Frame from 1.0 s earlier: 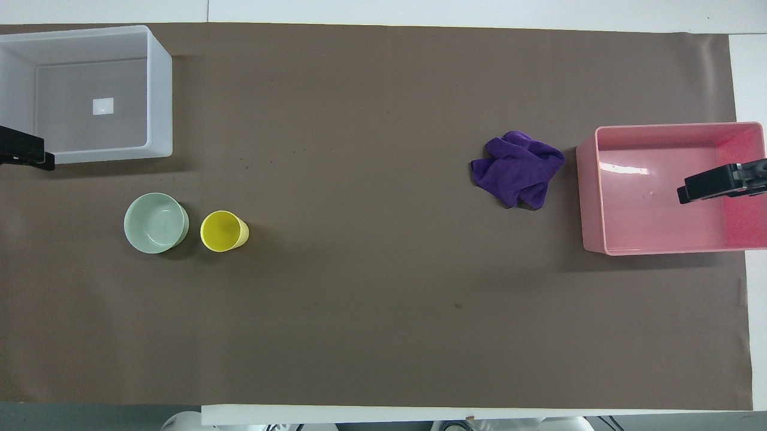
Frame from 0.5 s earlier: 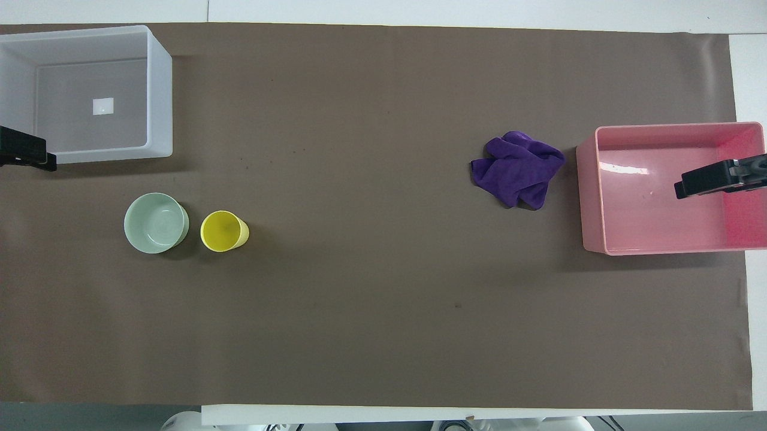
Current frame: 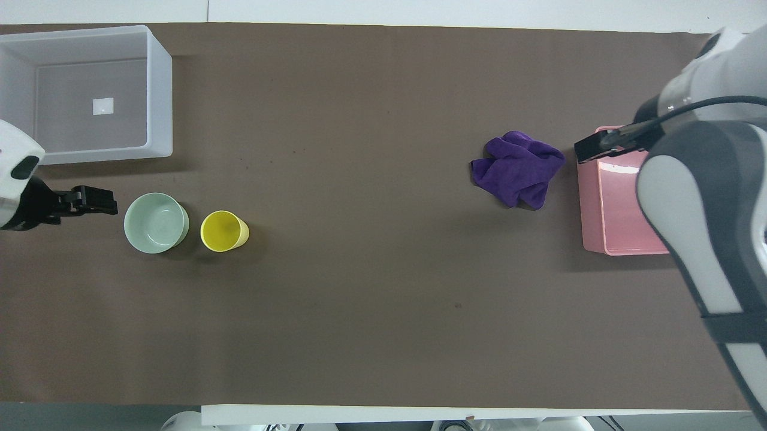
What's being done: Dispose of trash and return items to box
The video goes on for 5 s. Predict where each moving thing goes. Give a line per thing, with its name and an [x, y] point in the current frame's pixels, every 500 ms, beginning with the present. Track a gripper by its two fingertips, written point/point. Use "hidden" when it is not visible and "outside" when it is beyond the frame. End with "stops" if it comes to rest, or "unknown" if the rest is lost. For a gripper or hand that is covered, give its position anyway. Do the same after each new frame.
pale green bowl: [156, 223] [156, 223] [157, 225] [148, 216] [78, 133] [89, 96] [102, 105] stops
yellow cup: [224, 231] [224, 231] [224, 231] [224, 231] [224, 231] [224, 231] [224, 231] [224, 231] [225, 231] [223, 235] [141, 167]
purple cloth: [516, 169] [516, 169] [516, 169] [525, 169] [568, 164] [664, 182] [652, 201] [639, 205] stops
robot's left gripper: [116, 213]/[63, 223] [149, 238]/[107, 248] [145, 243]/[135, 245] [125, 233]/[124, 234] [43, 146]/[41, 147] [66, 107]/[64, 108] [66, 90]/[38, 104] [159, 185]/[109, 199] [222, 233]/[180, 243] [208, 240]/[202, 241] [129, 179]/[128, 179]
robot's right gripper: [625, 144]/[571, 155] [542, 159]/[501, 170] [529, 171]/[502, 179] [524, 173]/[519, 174] [580, 162]/[574, 163] [691, 185]/[685, 185] [671, 202]/[666, 202] [676, 200]/[647, 200] [677, 183]/[624, 183] [716, 187]/[653, 190] [742, 199]/[676, 206]

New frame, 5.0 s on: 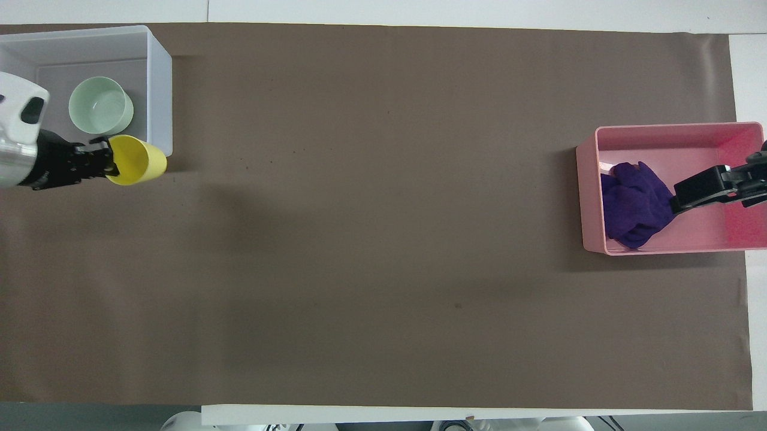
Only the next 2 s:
yellow cup: [134, 160] [55, 88] [85, 104] stops
robot's left gripper: [115, 170]/[113, 171] [37, 100]/[36, 101] [70, 110]/[60, 117] [75, 115]/[27, 140] [45, 174]/outside
robot's right gripper: [742, 199]/[675, 206] outside/[701, 205] outside/[716, 207] outside/[708, 209] outside/[709, 209]

